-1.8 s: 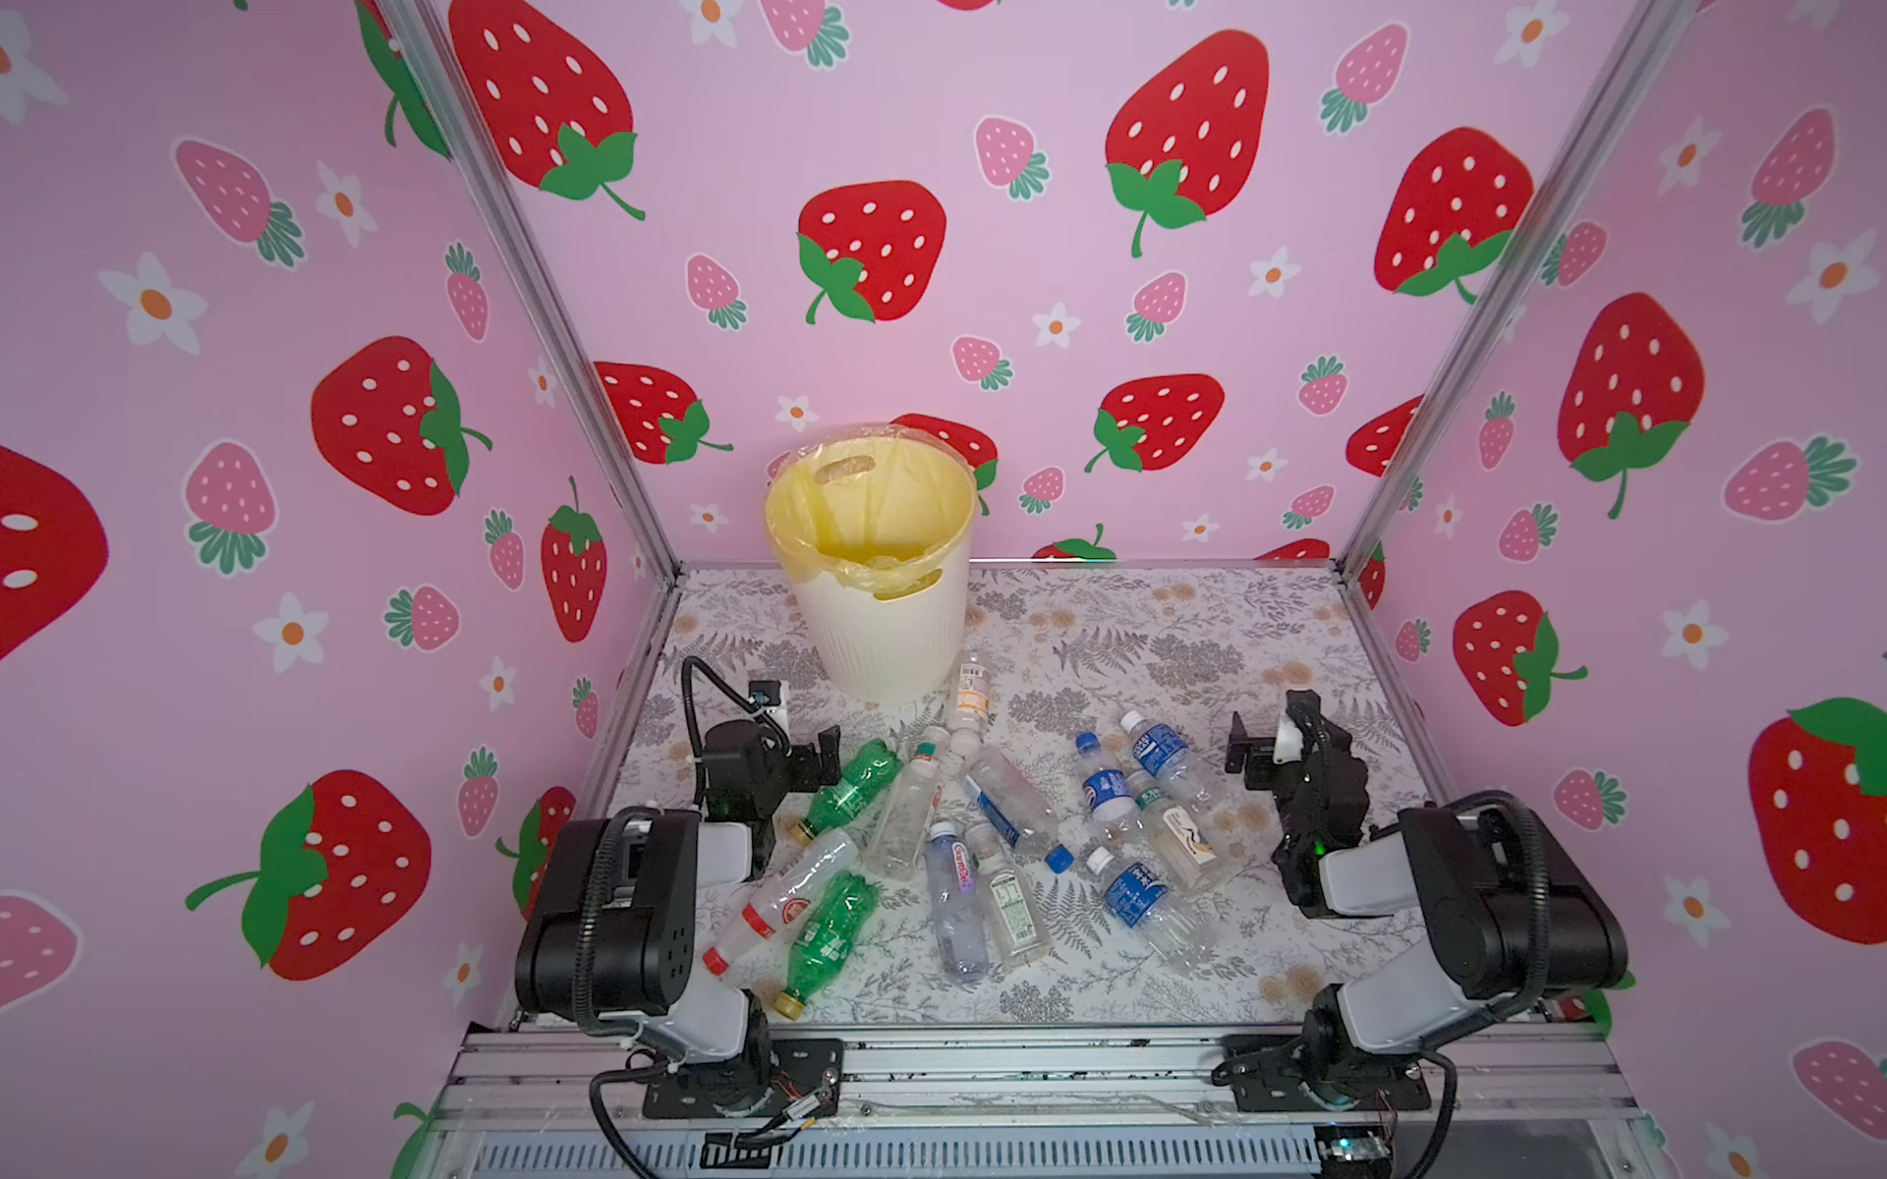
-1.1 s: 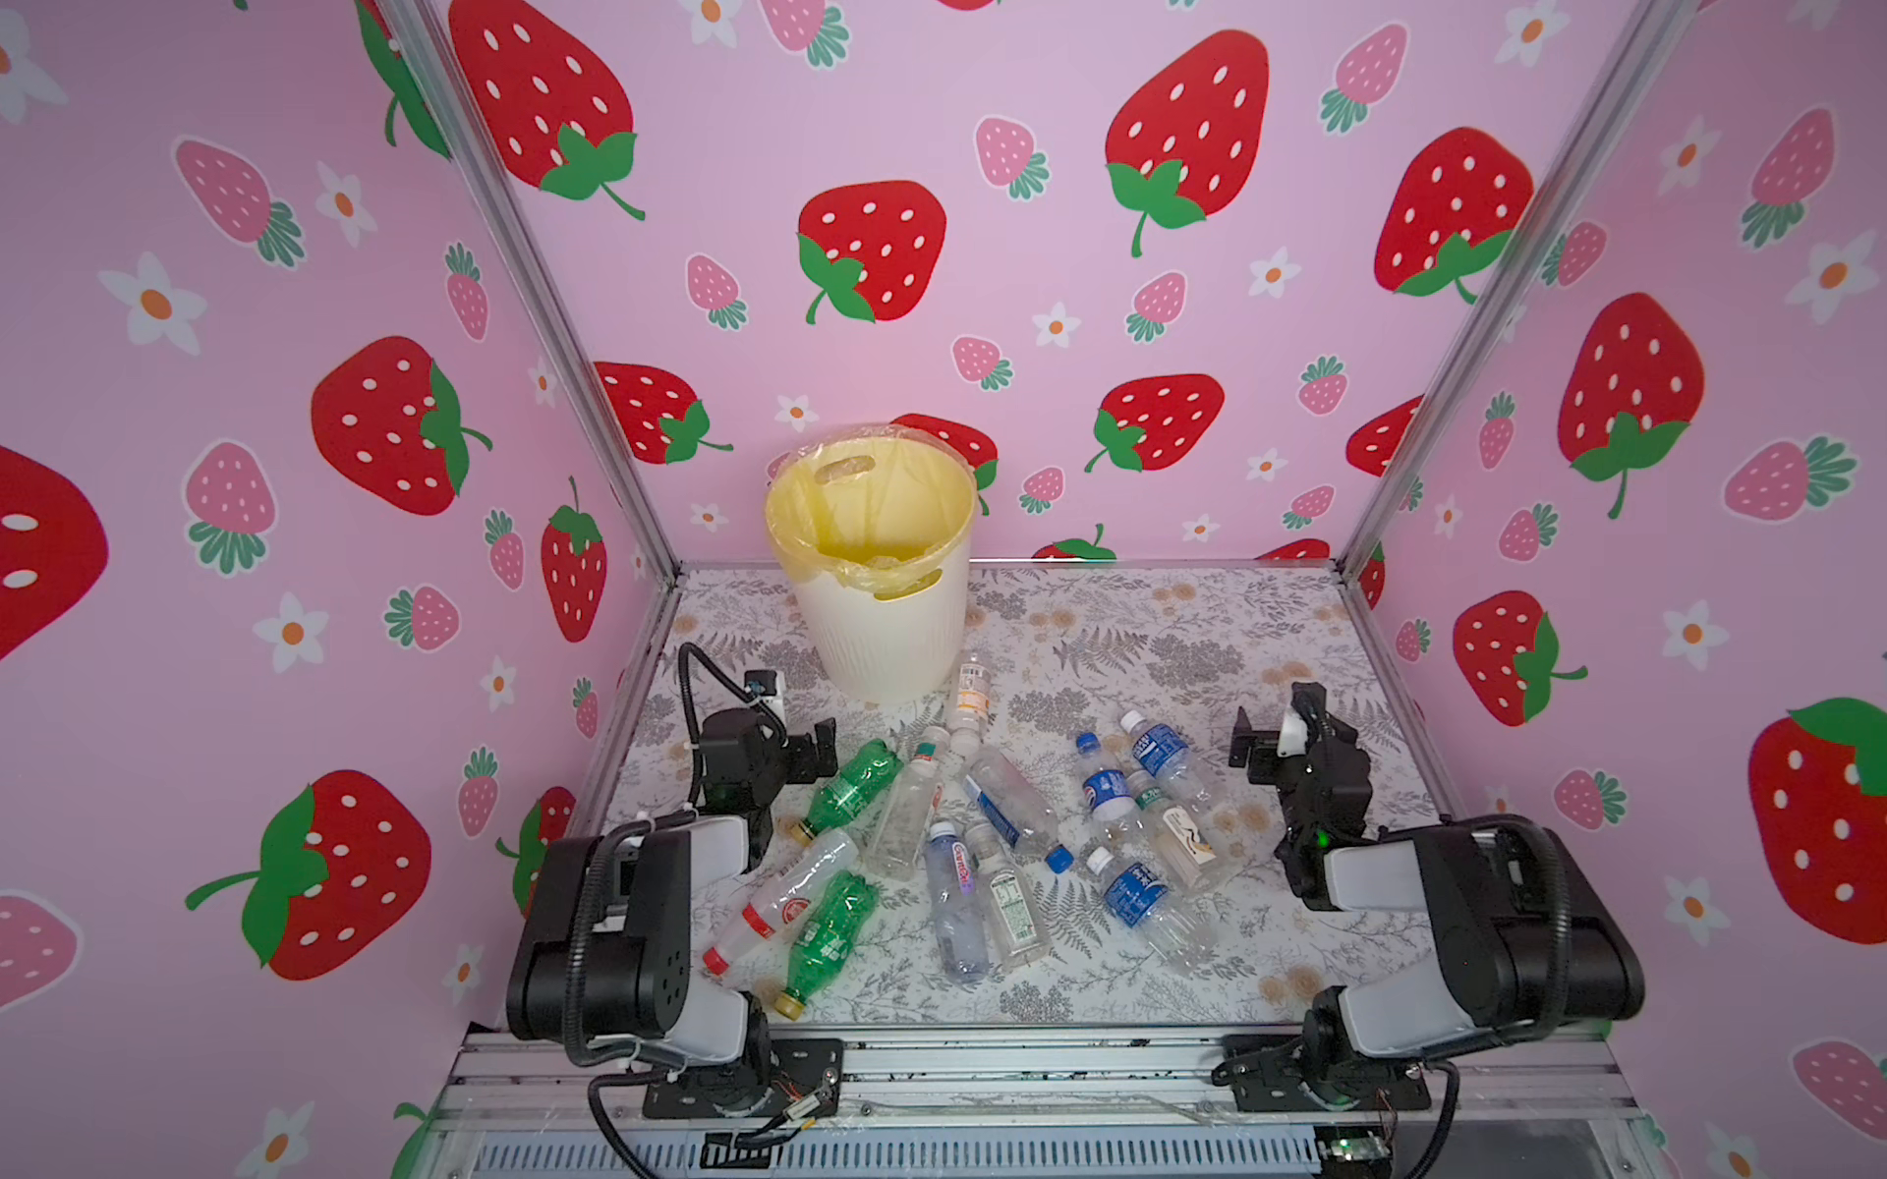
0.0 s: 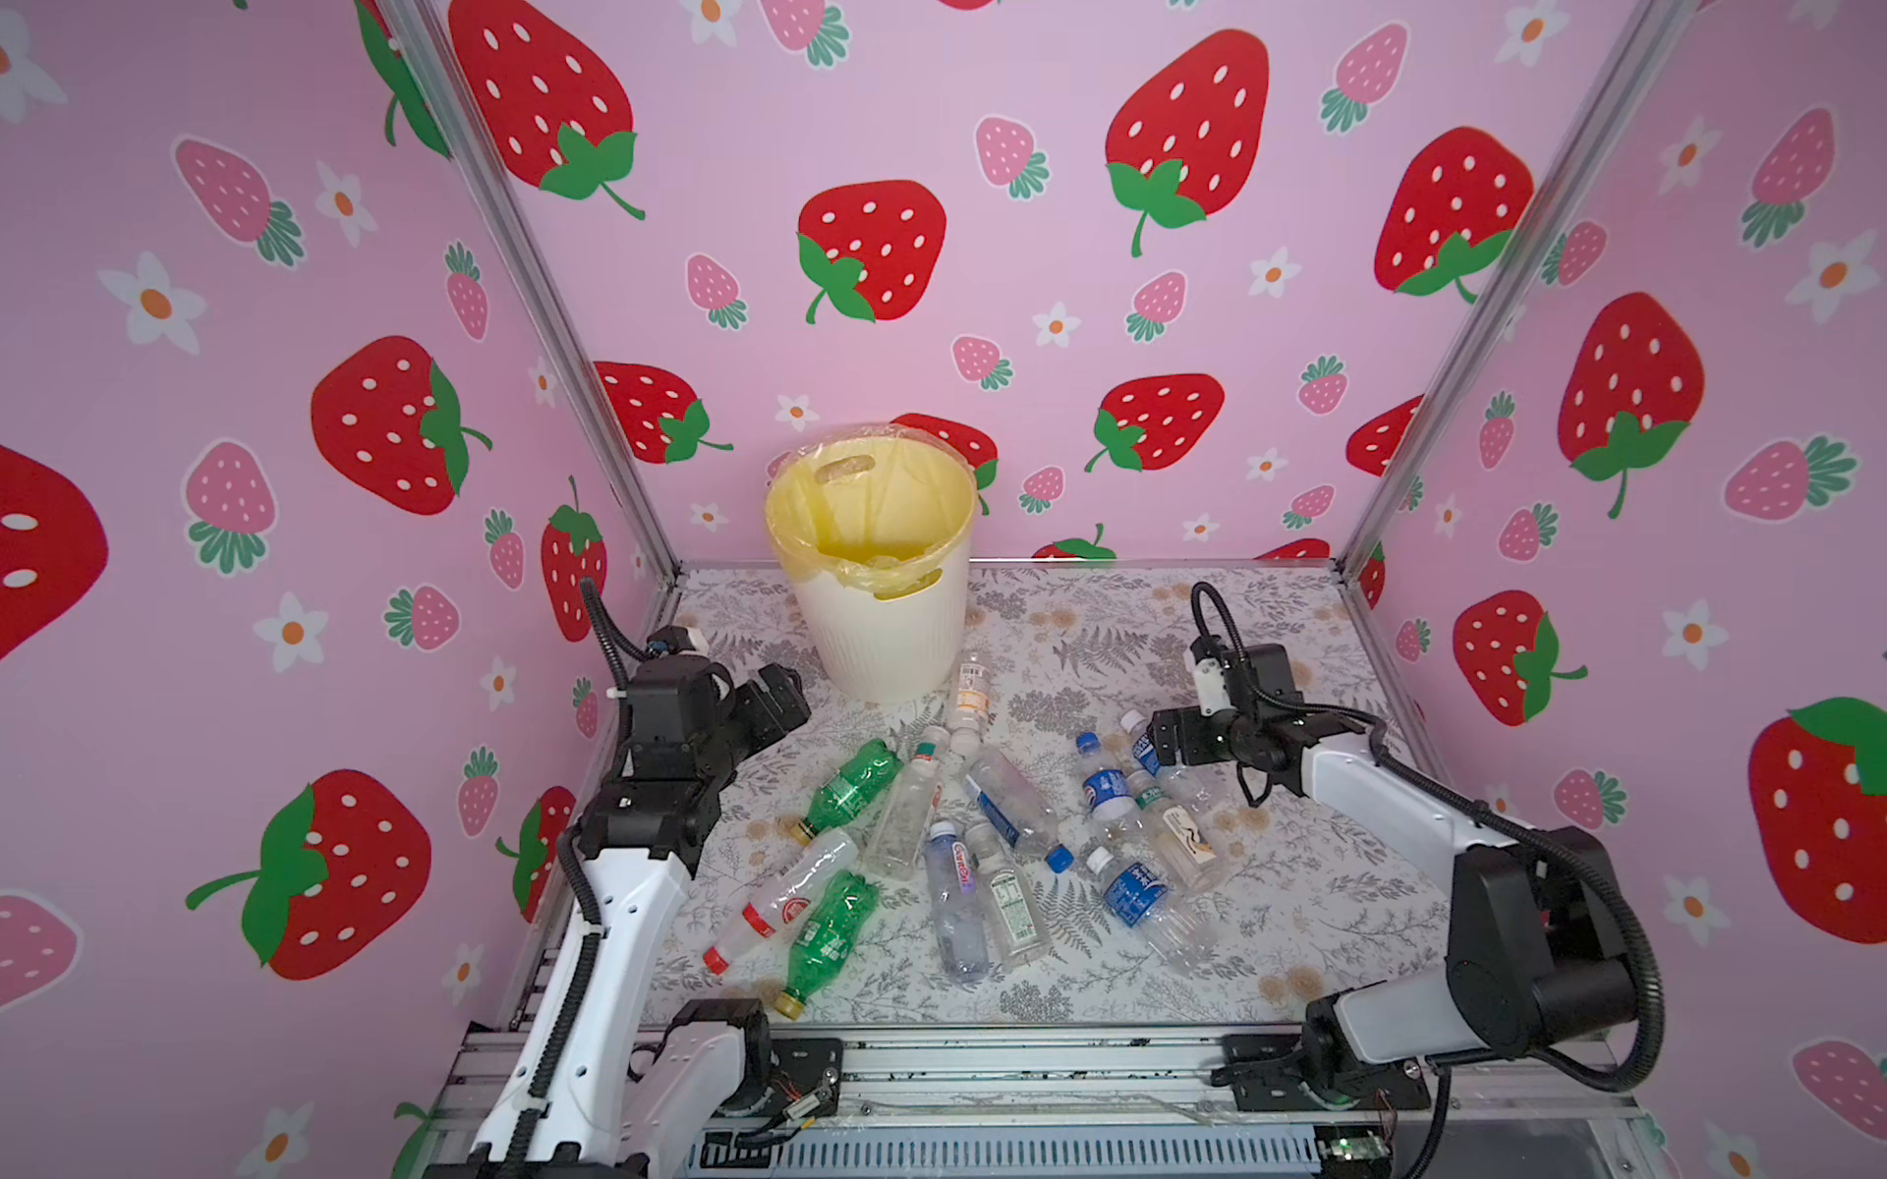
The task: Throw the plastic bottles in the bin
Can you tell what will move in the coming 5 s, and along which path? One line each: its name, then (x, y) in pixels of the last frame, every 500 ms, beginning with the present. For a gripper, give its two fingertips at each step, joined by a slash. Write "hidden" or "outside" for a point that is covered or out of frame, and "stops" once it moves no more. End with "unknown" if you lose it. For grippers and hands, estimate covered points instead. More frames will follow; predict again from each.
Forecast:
blue-label bottle with white cap: (1168, 758) (1168, 758) (1166, 754) (1166, 727) (1165, 634) (1094, 578) (1038, 525) (1041, 525) (1061, 572) (893, 445) (861, 554)
robot's left gripper: (729, 715)/(795, 676) (772, 728)/(839, 703) (772, 739)/(839, 714) (763, 742)/(830, 714) (760, 741)/(825, 710) (759, 740)/(825, 709) (760, 742)/(825, 709) (758, 743)/(821, 709) (756, 740)/(814, 702) stops
robot's right gripper: (1152, 725)/(1215, 723) (1141, 758)/(1202, 754) (1152, 770)/(1204, 767) (1158, 765)/(1195, 762) (1147, 656)/(1183, 654) (1073, 602)/(1106, 593) (1021, 553)/(1051, 543) (1023, 554)/(1054, 544) (1041, 599)/(1072, 589) (886, 434)/(951, 415) (917, 471)/(982, 450)

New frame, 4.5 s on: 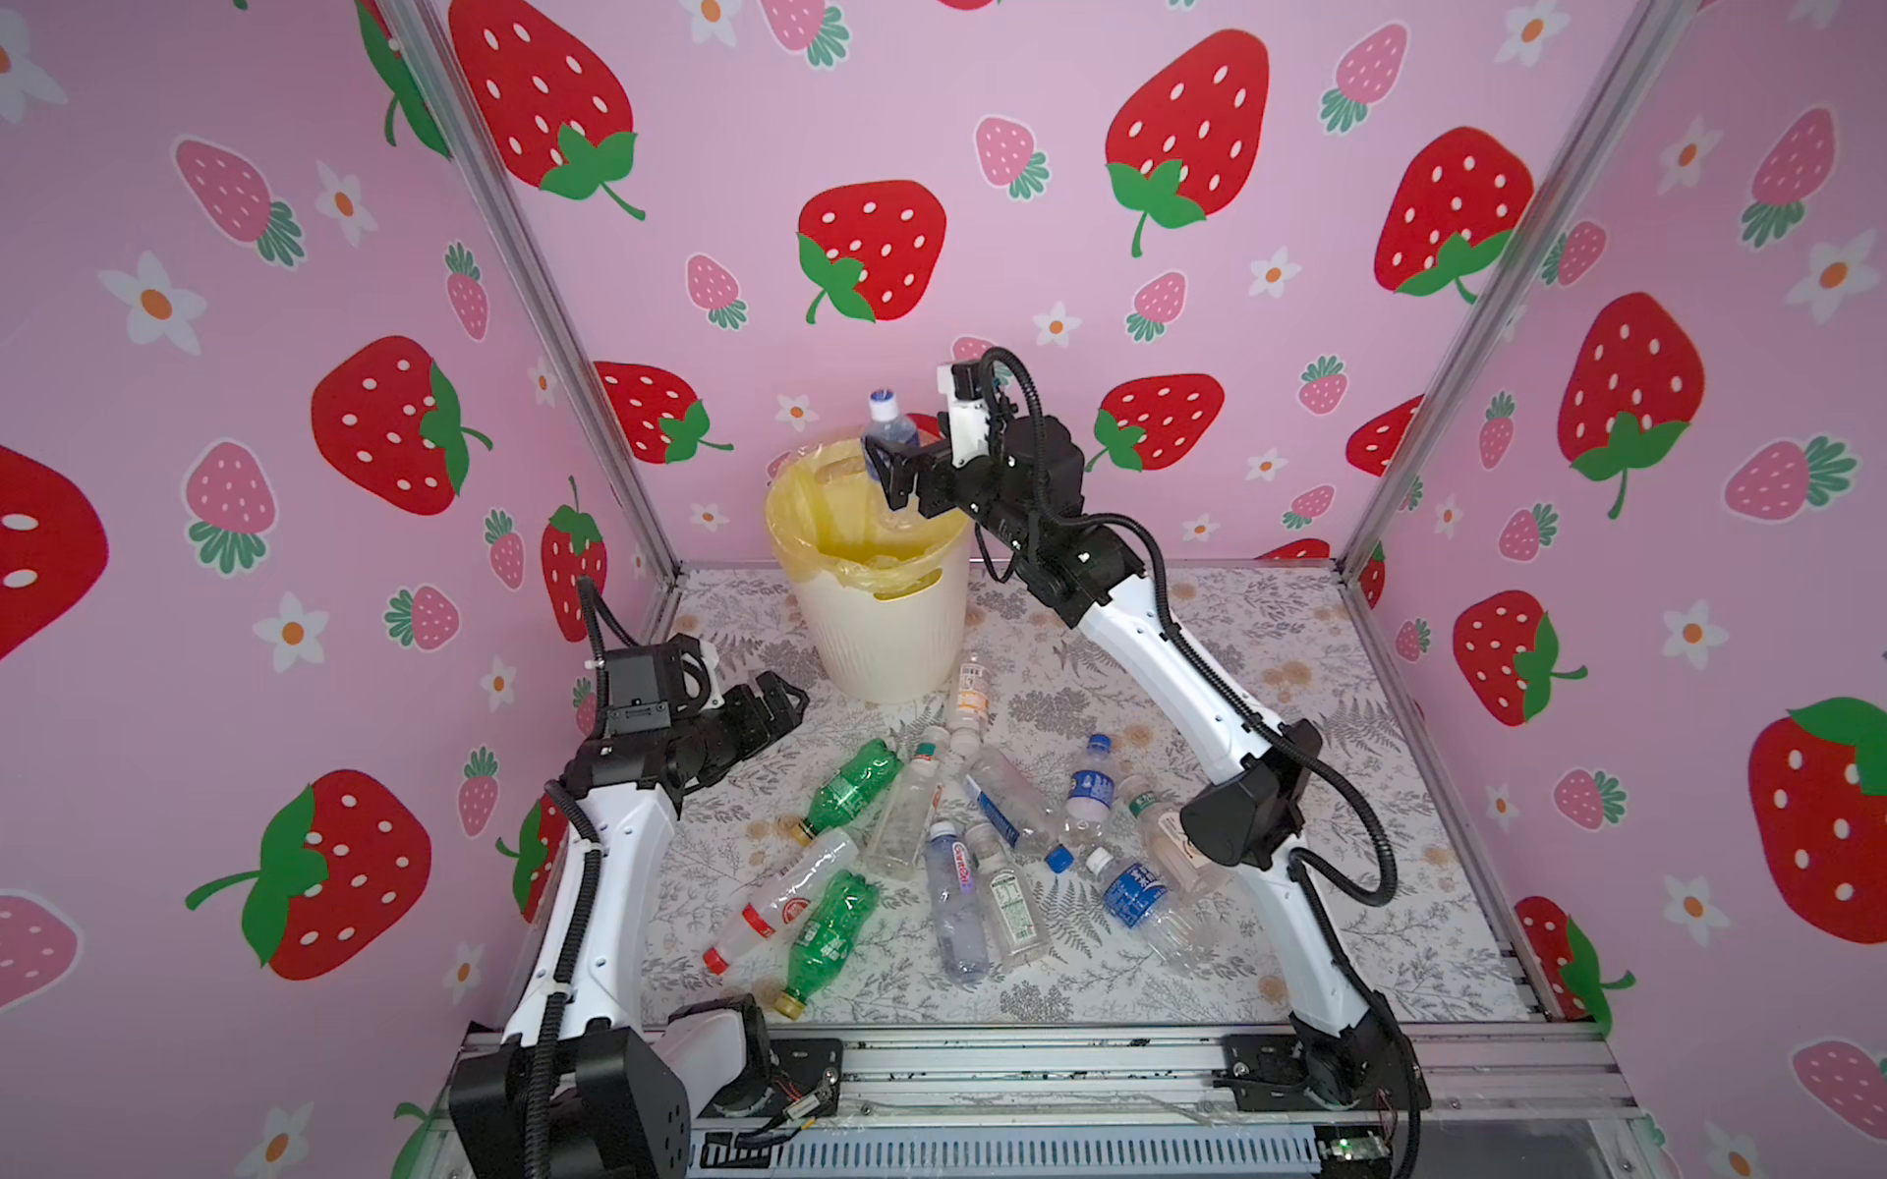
blue-label bottle with white cap: (893, 445) (861, 554) hidden hidden hidden hidden hidden hidden hidden hidden hidden
robot's left gripper: (748, 738)/(805, 698) (745, 742)/(801, 701) (744, 743)/(800, 701) (779, 757)/(842, 722) (840, 794)/(913, 778) (864, 819)/(934, 818) (876, 817)/(937, 821) (880, 814)/(938, 819) (884, 814)/(932, 819) (893, 805)/(932, 809) (895, 778)/(935, 780)
robot's right gripper: (886, 434)/(951, 415) (917, 471)/(982, 450) (992, 559)/(1055, 540) (1070, 655)/(1131, 644) (1085, 711)/(1143, 705) (1099, 739)/(1156, 736) (1107, 748)/(1164, 747) stops

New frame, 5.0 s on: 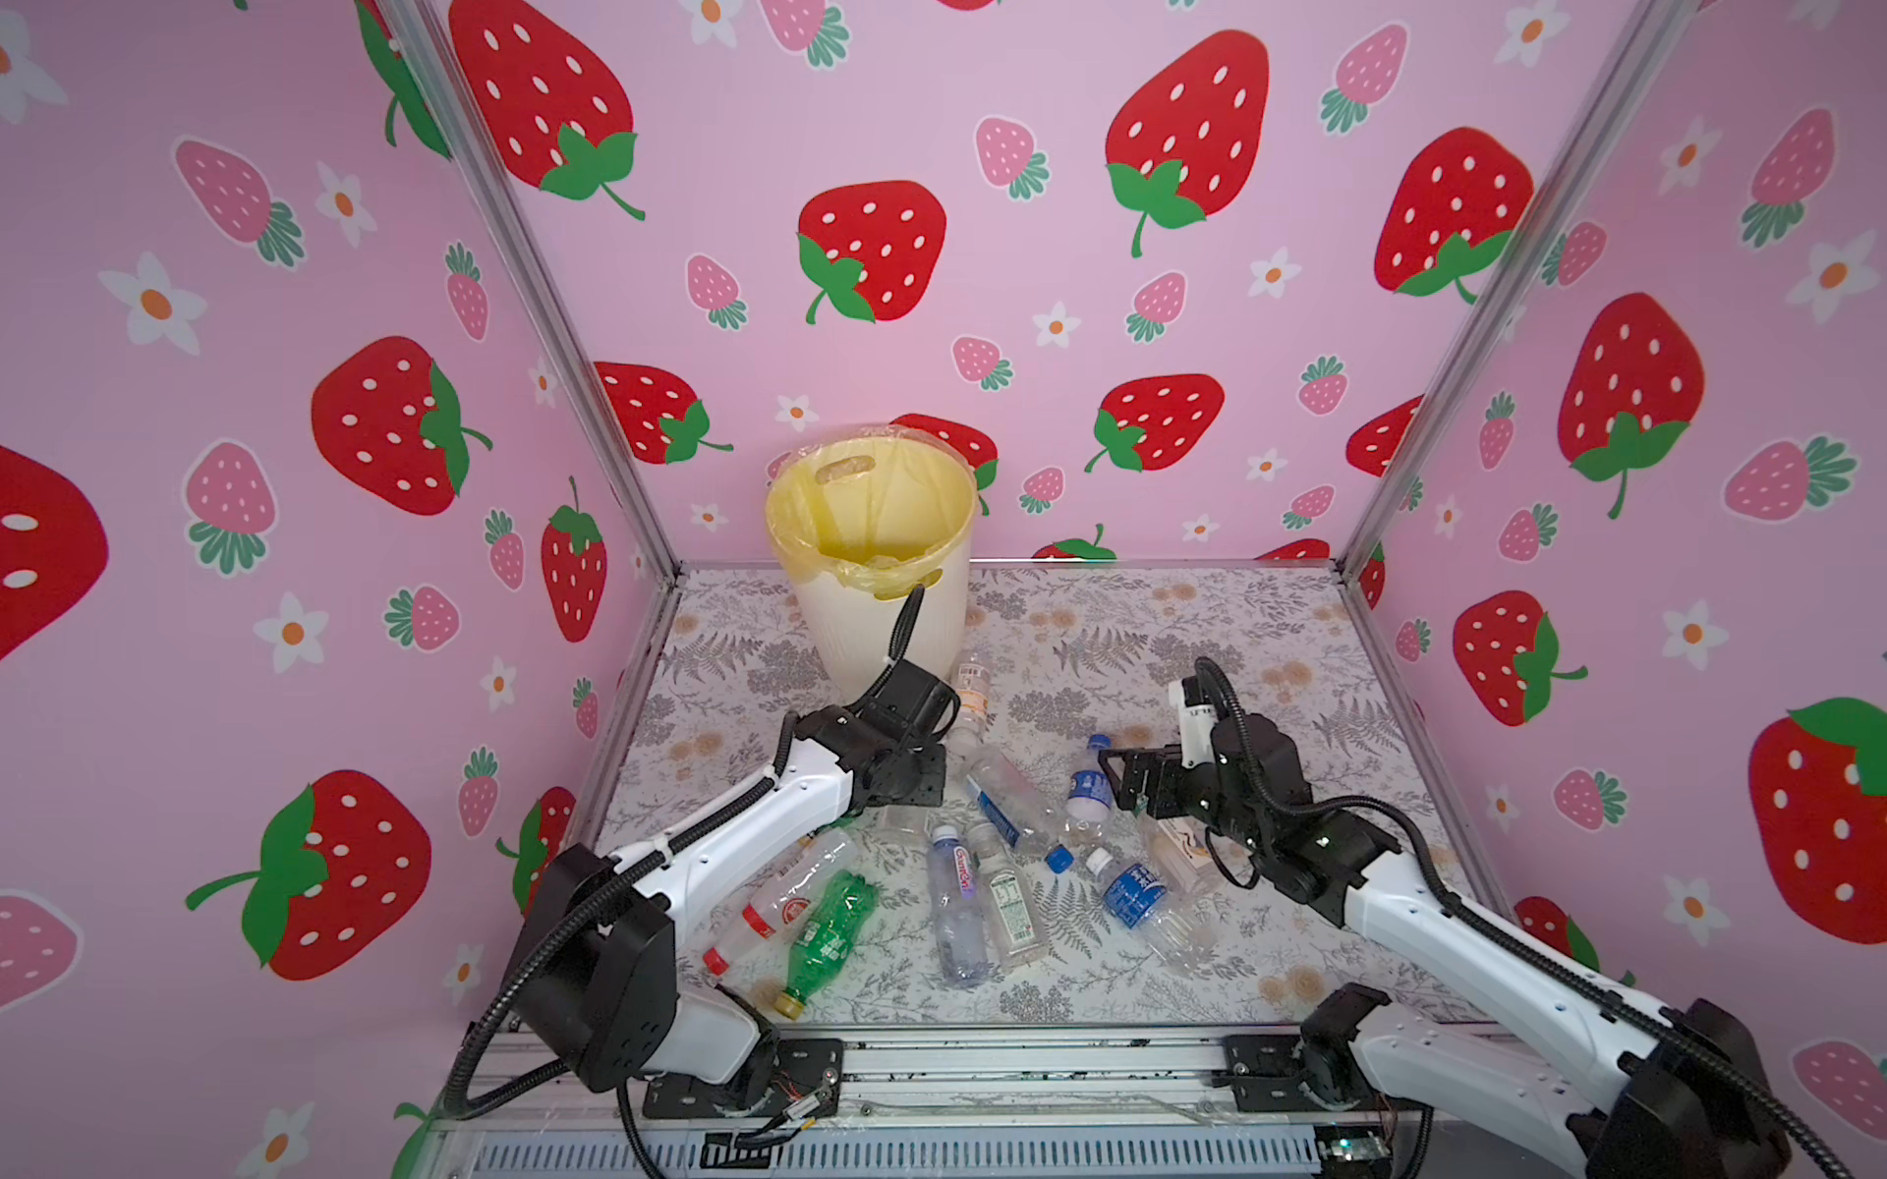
clear bottle with red and green label: (914, 778) (928, 745) (935, 707) (908, 667) (834, 659) (810, 579) hidden hidden hidden hidden hidden
robot's left gripper: (895, 778)/(935, 780) (904, 757)/(944, 760) (909, 740)/(945, 745) (878, 693)/(917, 698) (802, 686)/(844, 685) (789, 670)/(831, 666) (779, 473)/(840, 458) (770, 454)/(854, 433) (789, 553)/(865, 531) (788, 658)/(860, 633) (785, 710)/(858, 686)
robot's right gripper: (1106, 751)/(1164, 752) (1119, 741)/(1180, 742) (1127, 739)/(1190, 741) (1123, 744)/(1185, 746) (1112, 741)/(1174, 741) (1110, 739)/(1171, 739) (1113, 738)/(1174, 739) (1116, 738)/(1177, 740) (1108, 747)/(1169, 748) (1097, 757)/(1158, 756) (1065, 770)/(1126, 762)

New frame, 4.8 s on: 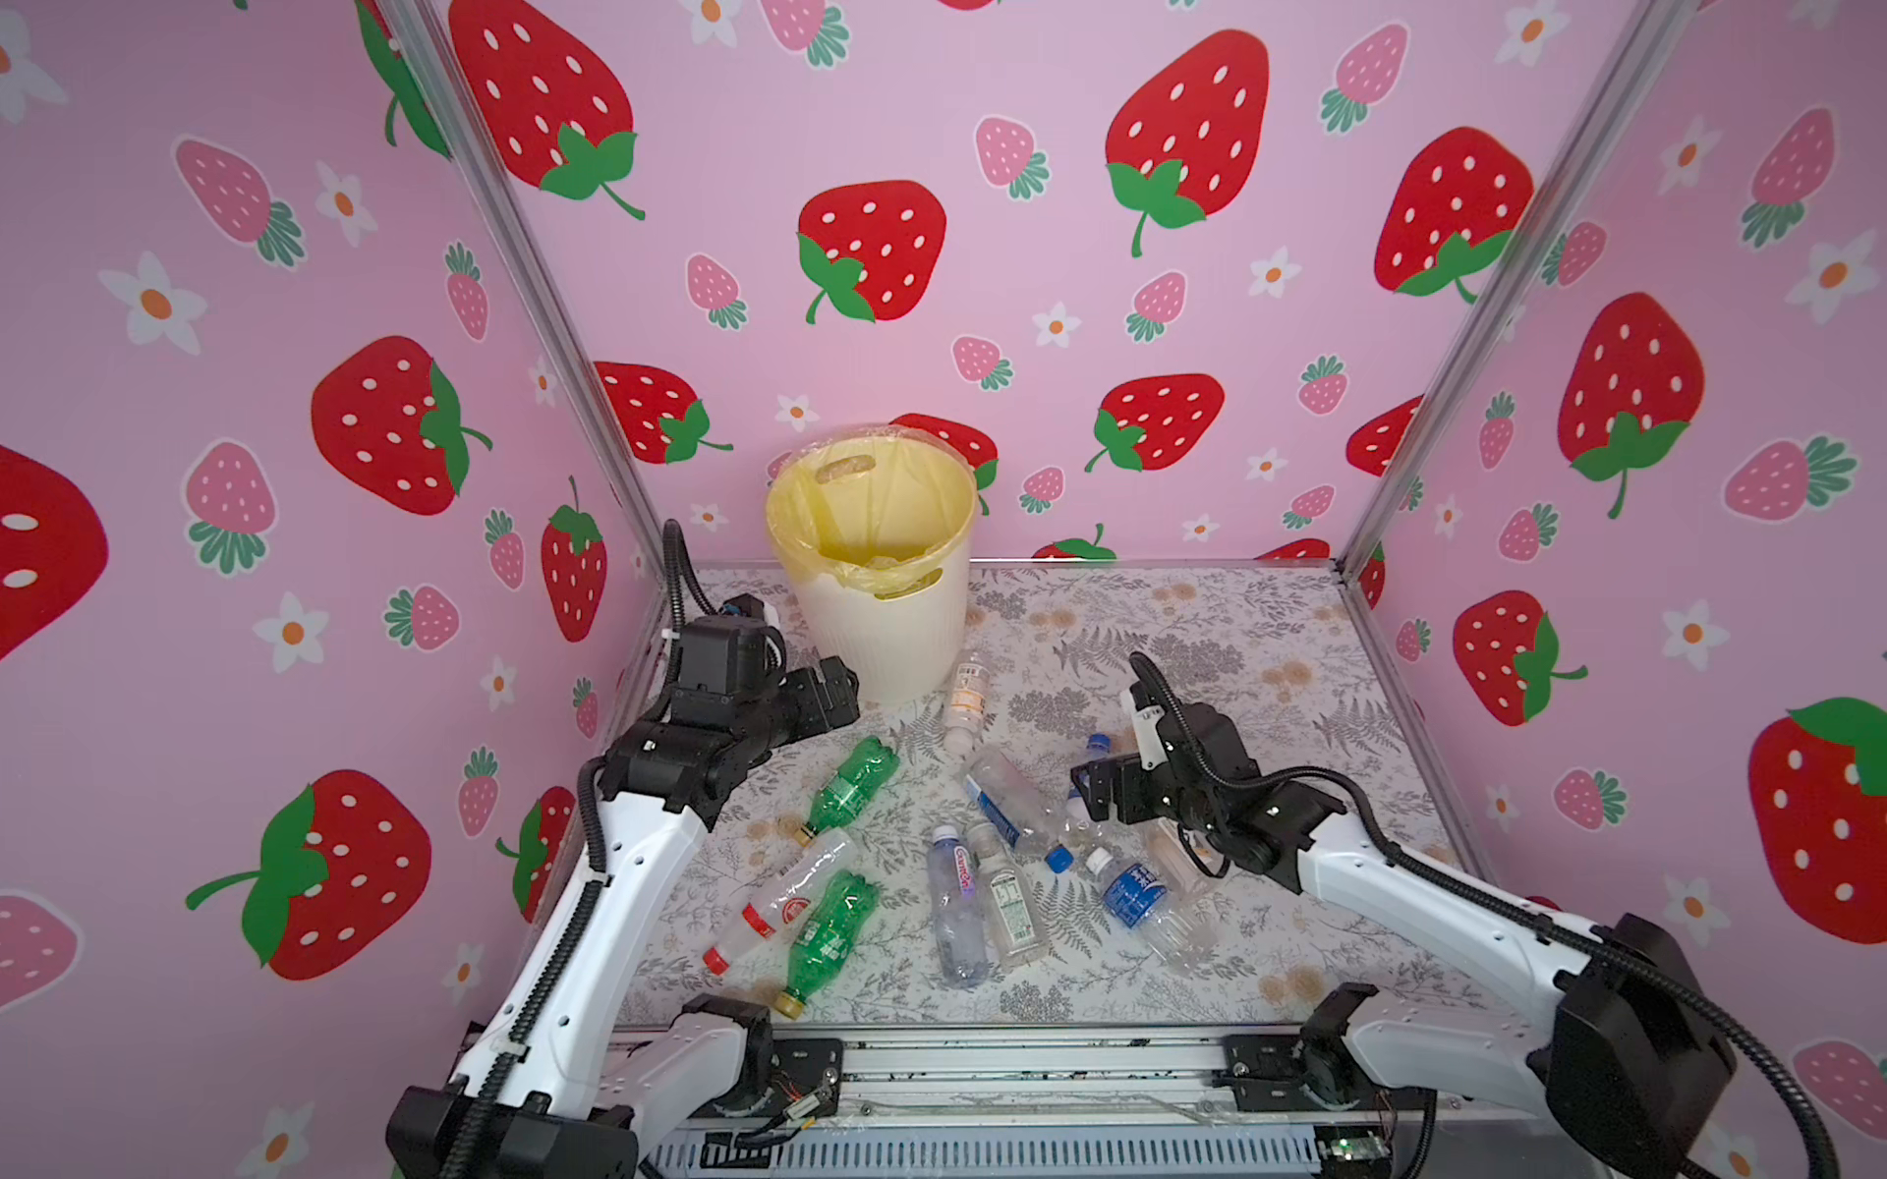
clear square bottle with blue cap: (1014, 808) (1014, 808) (1014, 808) (1014, 808) (1014, 808) (1014, 808) (1011, 803) (1006, 780) (1009, 734) (1009, 649) (1015, 620)
robot's left gripper: (782, 703)/(855, 680) (775, 733)/(846, 704) (780, 745)/(850, 717) stops
robot's right gripper: (1074, 769)/(1135, 763) (1042, 780)/(1103, 768) (1001, 782)/(1062, 764) (986, 790)/(1042, 773) (981, 800)/(1033, 783) (978, 807)/(1027, 791) (980, 803)/(1019, 790) (978, 771)/(1016, 759) (993, 736)/(1034, 724) (988, 645)/(1030, 634) (1002, 567)/(1048, 555)

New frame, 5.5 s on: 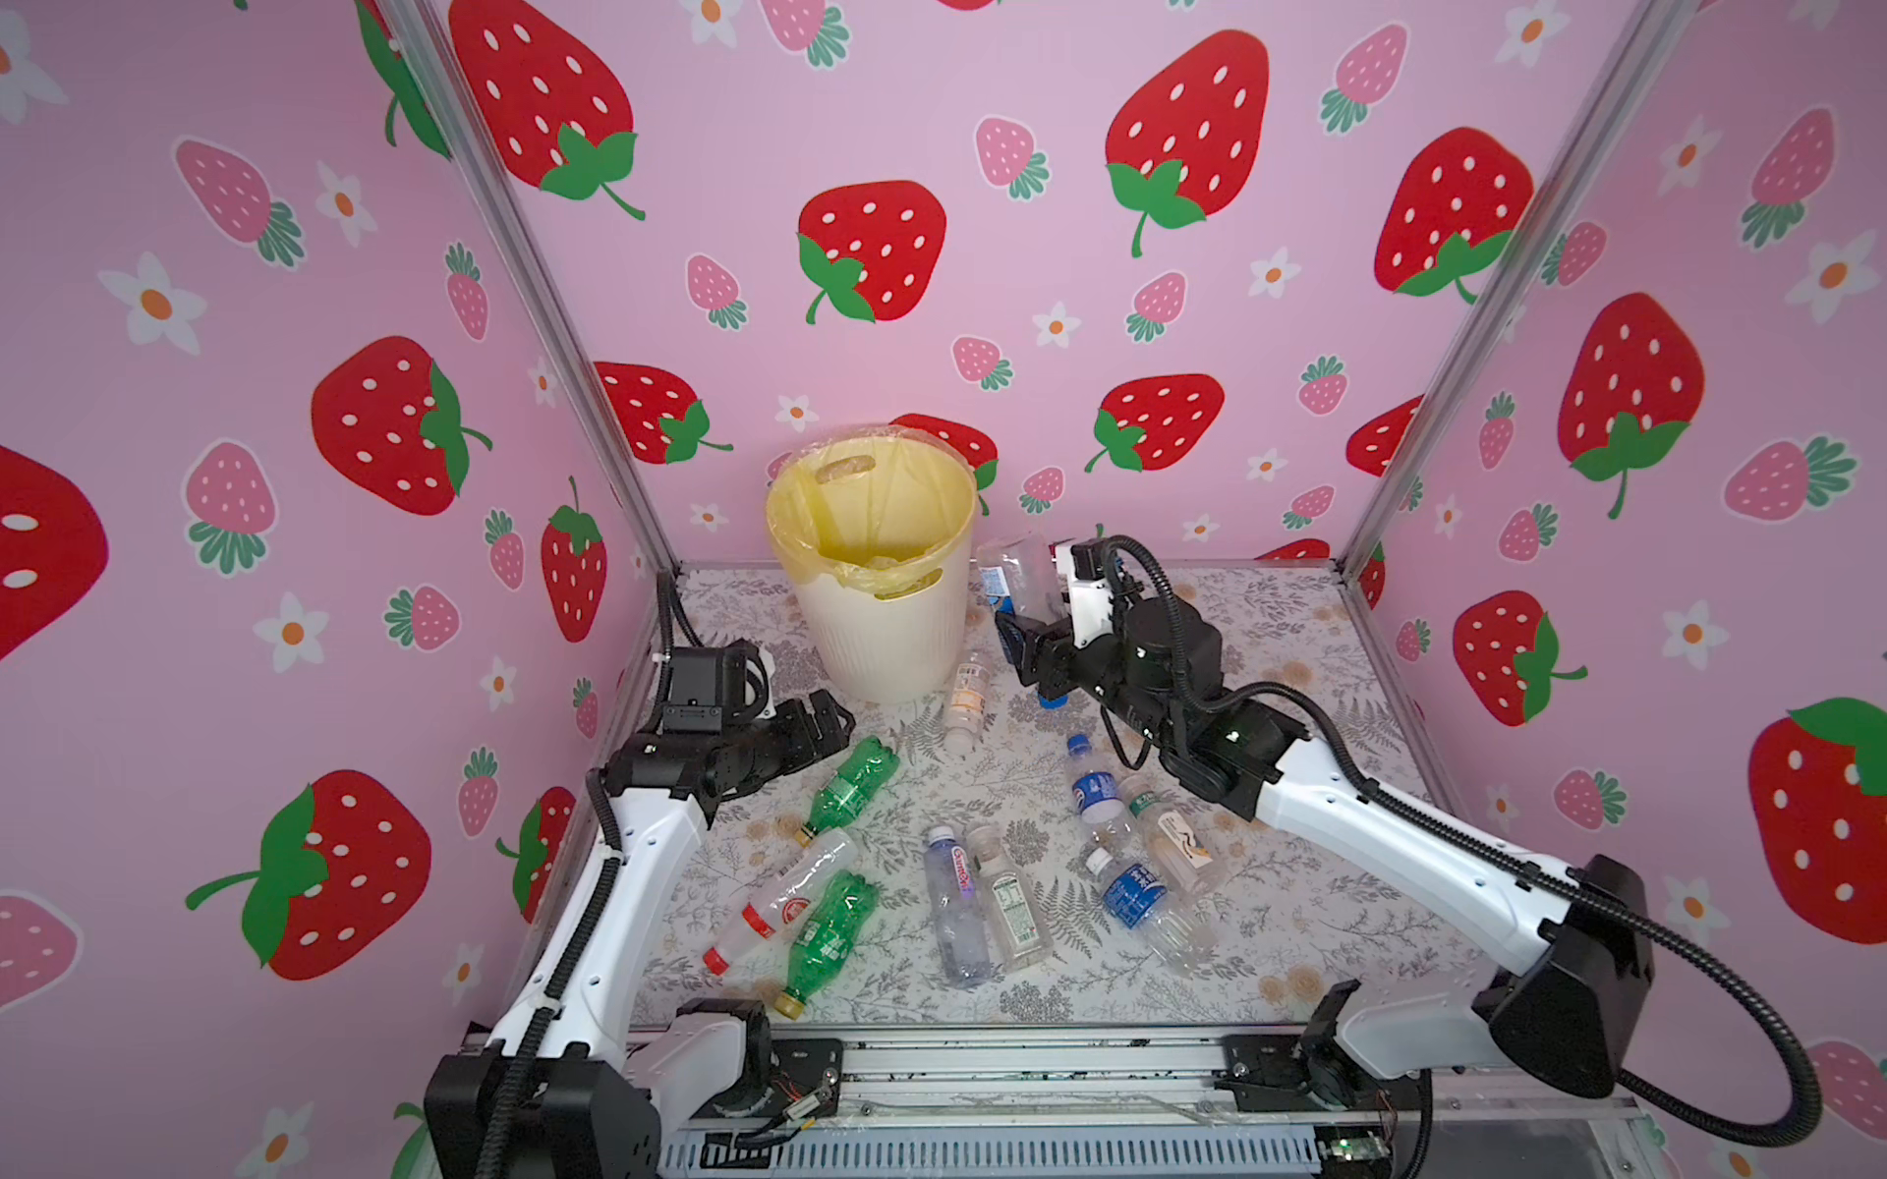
clear square bottle with blue cap: (1023, 625) (982, 536) (882, 557) stops
robot's left gripper: (788, 752)/(852, 720) (791, 752)/(853, 720) (781, 751)/(842, 716) (779, 749)/(838, 711) (781, 752)/(839, 714) (792, 756)/(853, 721) (825, 774)/(894, 749) (855, 799)/(928, 785) (914, 751)/(983, 746) (934, 731)/(996, 733) (949, 714)/(1000, 718)
robot's right gripper: (1010, 613)/(1054, 598) (965, 534)/(1010, 522) (898, 441)/(961, 432) (940, 444)/(1003, 430) (976, 548)/(1037, 533) (1021, 631)/(1081, 620) (1061, 684)/(1121, 678) (1085, 724)/(1144, 724) (1112, 740)/(1171, 744) (1122, 749)/(1180, 754) (1139, 753)/(1197, 758)

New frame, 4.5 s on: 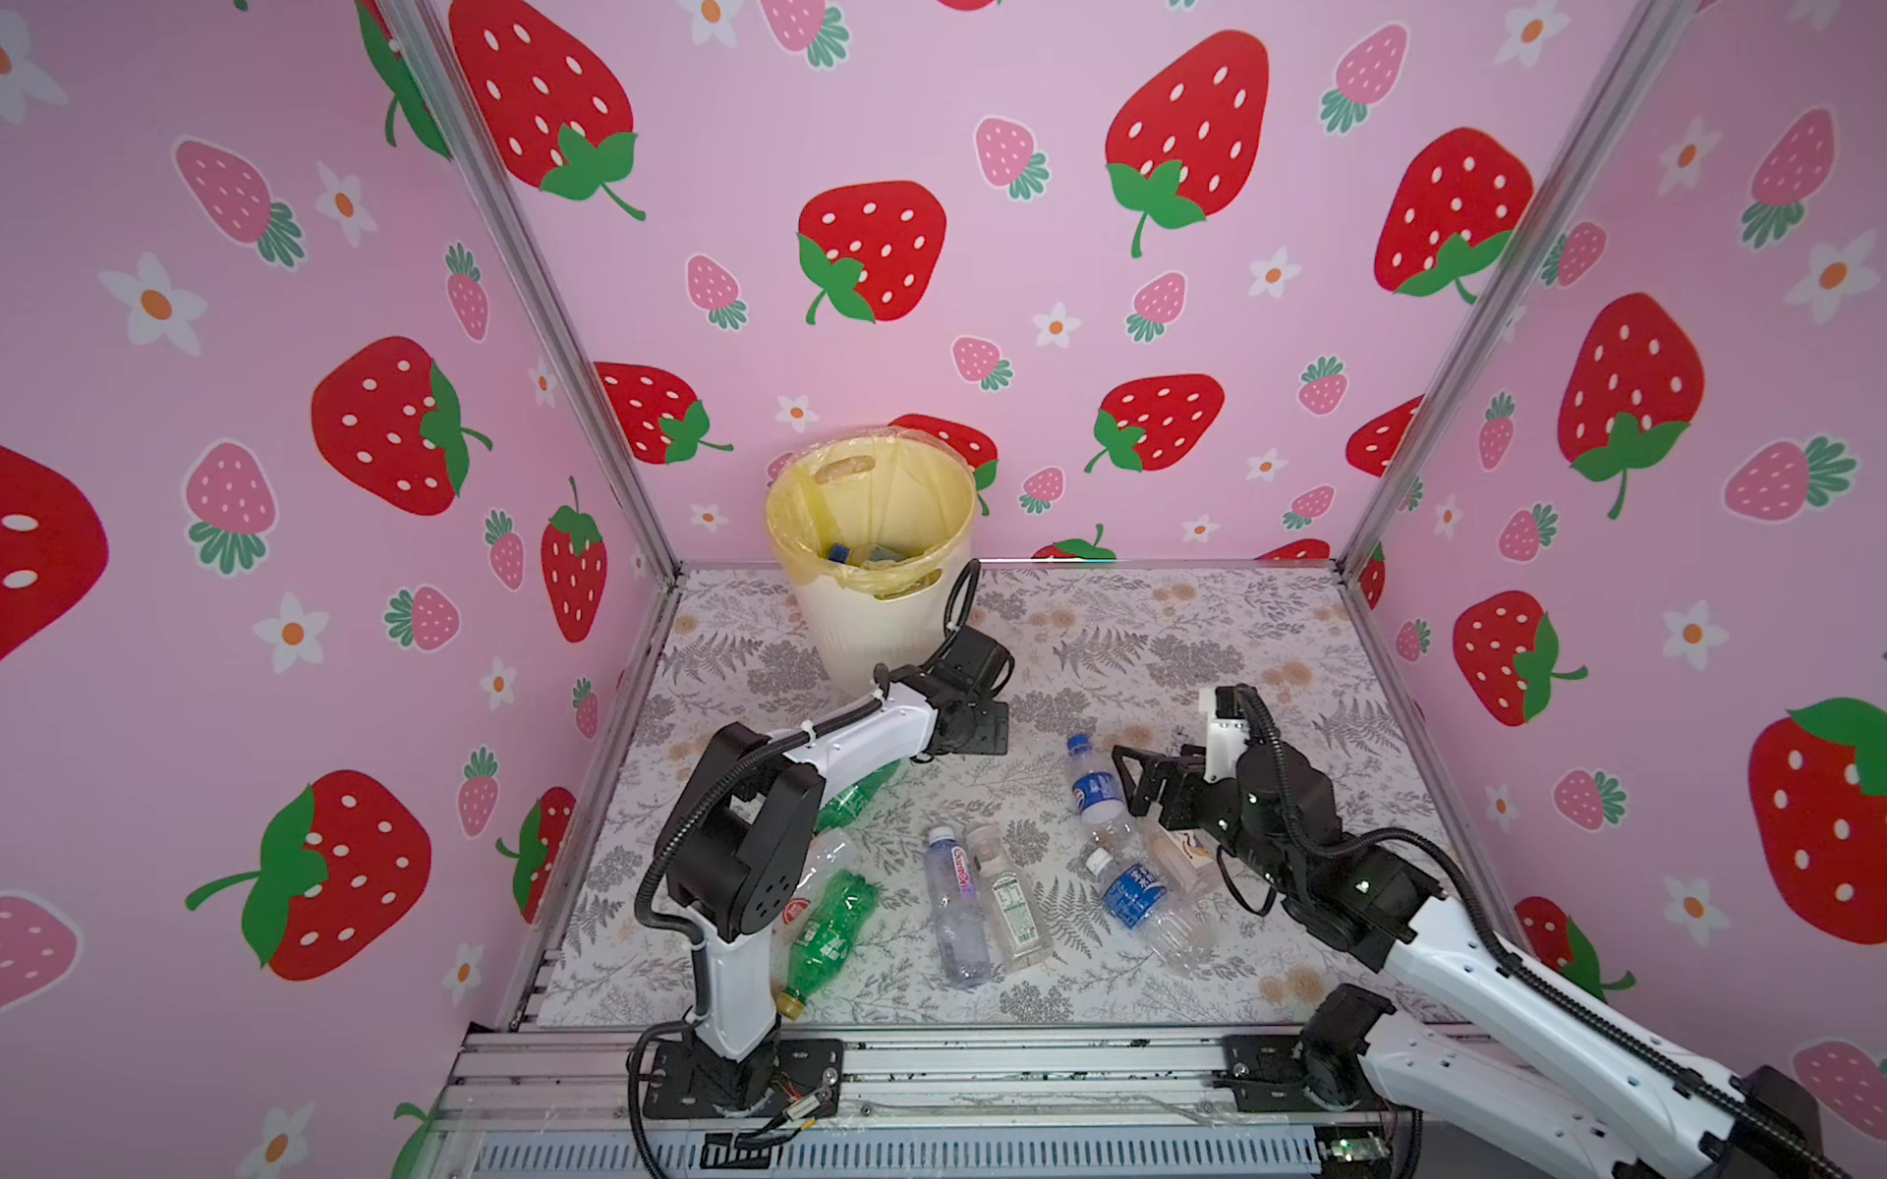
small bottle with orange-white label: hidden hidden hidden hidden hidden (982, 678) (968, 667) (898, 648) (814, 645) (784, 668) (808, 610)
robot's left gripper: (934, 731)/(996, 733) (949, 714)/(1000, 718) (955, 712)/(996, 716) (965, 717)/(1002, 719) (986, 709)/(1025, 709) (975, 700)/(1016, 700) (956, 688)/(1000, 689) (883, 674)/(932, 676) (777, 664)/(828, 657) (768, 712)/(811, 700) (793, 616)/(834, 600)

